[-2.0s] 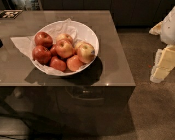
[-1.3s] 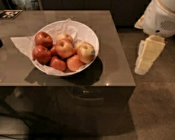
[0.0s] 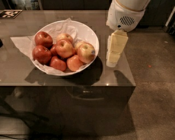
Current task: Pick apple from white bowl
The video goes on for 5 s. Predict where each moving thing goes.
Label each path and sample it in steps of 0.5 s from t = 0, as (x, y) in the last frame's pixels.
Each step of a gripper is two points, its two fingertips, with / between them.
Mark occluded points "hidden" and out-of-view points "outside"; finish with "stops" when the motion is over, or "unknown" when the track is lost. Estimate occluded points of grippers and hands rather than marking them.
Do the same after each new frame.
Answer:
red-yellow apple with sticker: (86, 53) (86, 53) (86, 53) (86, 53) (86, 53) (86, 53) (86, 53) (86, 53) (86, 53) (86, 53) (85, 49)
robot gripper: (111, 66)/(110, 56) (104, 66)/(103, 55) (97, 66)/(97, 54) (95, 66)/(95, 54) (93, 66)/(93, 54) (91, 67)/(91, 54) (91, 67)/(91, 54) (90, 63)/(90, 54) (89, 62)/(90, 53) (89, 61)/(90, 53) (89, 57)/(90, 50)

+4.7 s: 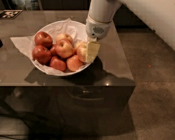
red-yellow apple with sticker: (86, 52) (84, 48) (84, 44) (84, 40) (85, 45) (87, 52) stops
robot gripper: (89, 61)/(90, 53) (89, 56)/(89, 48) (89, 52)/(90, 45) (88, 47)/(89, 42) (83, 33)/(83, 30) (77, 20)/(77, 18) (74, 17)/(75, 16) (73, 17)/(74, 15) (75, 24)/(75, 20) (77, 32)/(78, 24) (78, 38)/(78, 29)

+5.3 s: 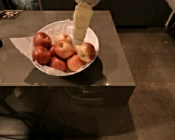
red-yellow apple with sticker: (87, 52) (87, 52) (87, 52) (87, 52) (87, 52) (87, 52) (87, 52) (87, 52) (87, 52) (86, 54) (83, 58)
robot gripper: (78, 43)/(78, 33) (73, 52)/(74, 40) (76, 56)/(78, 43) (80, 61)/(82, 48) (80, 63)/(82, 49) (80, 64)/(83, 50) (80, 66)/(83, 51) (80, 69)/(83, 54) (81, 70)/(84, 54) (83, 65)/(85, 53) (81, 66)/(84, 54)

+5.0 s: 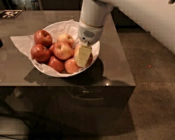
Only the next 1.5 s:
red-yellow apple with sticker: (83, 58) (84, 53) (84, 41) (77, 21)
robot gripper: (81, 66)/(84, 54) (81, 61)/(84, 50) (81, 49)/(83, 39) (75, 29)/(77, 19)

